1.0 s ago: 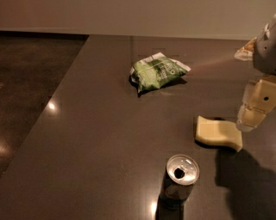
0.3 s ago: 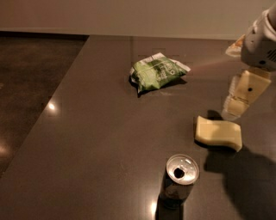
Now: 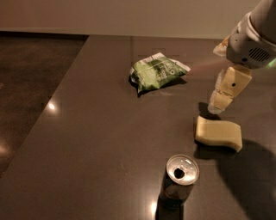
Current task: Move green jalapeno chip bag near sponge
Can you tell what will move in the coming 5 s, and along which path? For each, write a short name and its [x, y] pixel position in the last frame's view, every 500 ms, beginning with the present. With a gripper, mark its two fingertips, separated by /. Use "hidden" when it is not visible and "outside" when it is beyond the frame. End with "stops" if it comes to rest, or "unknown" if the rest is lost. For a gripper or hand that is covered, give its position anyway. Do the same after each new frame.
green jalapeno chip bag: [158, 72] [158, 72] [158, 72] [158, 72] [158, 72] [157, 73] [154, 76] [158, 79] [163, 83] [171, 89] [179, 95]
robot gripper: [213, 111]/[215, 52] [195, 99]/[201, 48] [180, 92]/[190, 46] [169, 88]/[182, 48] [161, 84]/[175, 49] [162, 81]/[172, 55] [166, 75]/[169, 67] [172, 74]/[175, 67] [178, 74]/[181, 67] [187, 79]/[189, 72] [195, 85]/[197, 77]

